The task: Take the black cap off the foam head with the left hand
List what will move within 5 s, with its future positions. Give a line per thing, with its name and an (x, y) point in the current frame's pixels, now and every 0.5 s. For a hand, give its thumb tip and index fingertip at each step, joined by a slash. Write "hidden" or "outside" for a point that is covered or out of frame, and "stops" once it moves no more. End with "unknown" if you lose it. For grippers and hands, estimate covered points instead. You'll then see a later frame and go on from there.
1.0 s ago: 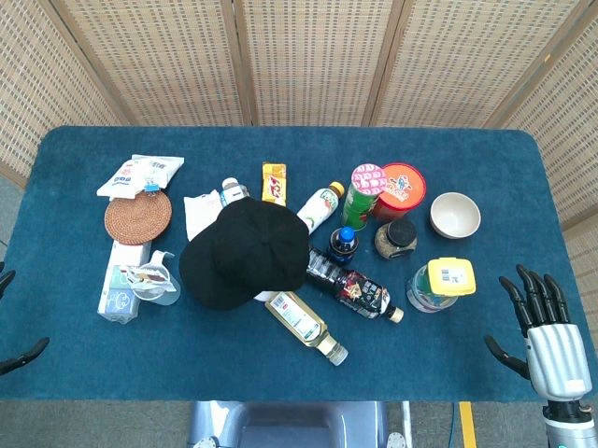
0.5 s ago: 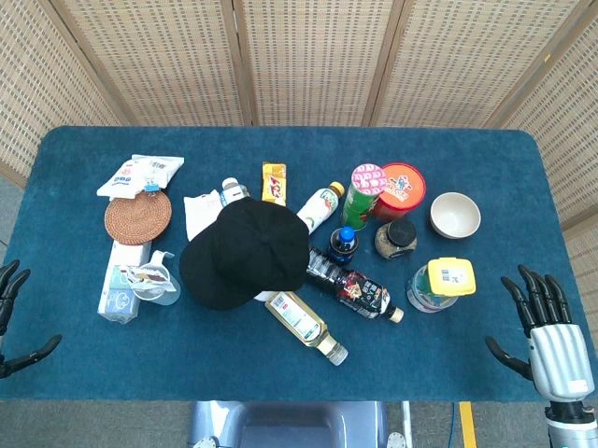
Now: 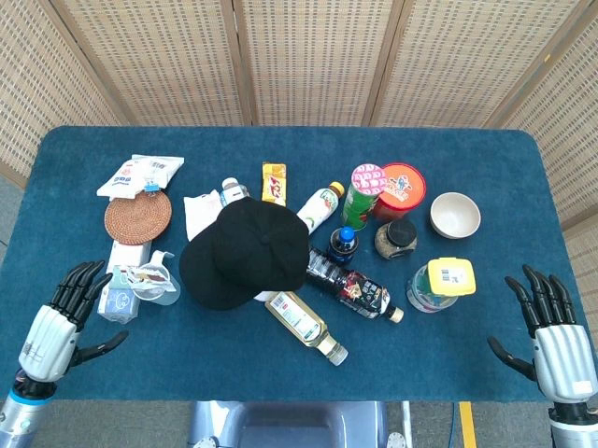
black cap: (245, 253) (245, 253) (245, 253) (245, 253) (247, 251) (251, 250) (244, 255) (241, 256) (245, 250) (250, 233) (228, 209)
left robot hand: (127, 333)/(112, 274) (157, 315)/(140, 256) (182, 304)/(169, 245) (192, 300)/(181, 239) (198, 295)/(195, 228) (203, 293)/(202, 224) (190, 290)/(200, 249) (185, 286)/(196, 255) (194, 278)/(202, 249) (200, 265)/(204, 234) (171, 245)/(176, 212)

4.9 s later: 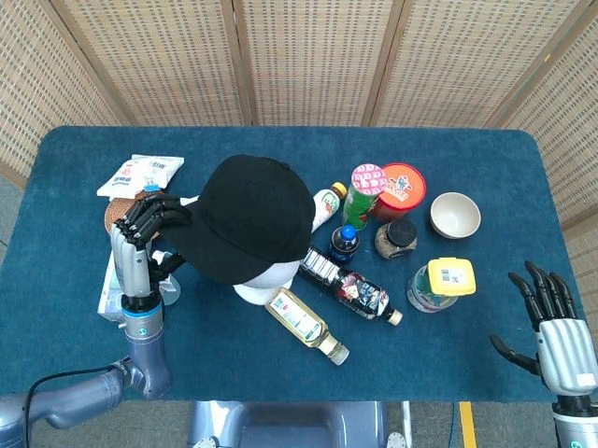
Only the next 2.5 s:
black cap: (242, 219) (174, 166) (127, 146) (140, 183) (161, 217) (169, 229)
left robot hand: (186, 256)/(192, 220) (114, 202)/(113, 179) (71, 176)/(71, 163) (96, 200)/(93, 166) (96, 247)/(79, 185) (56, 285)/(28, 215)
right robot hand: (491, 336)/(509, 273) (487, 339)/(502, 277) (481, 343)/(495, 280) (482, 343)/(496, 281) (481, 345)/(494, 283) (480, 347)/(493, 285)

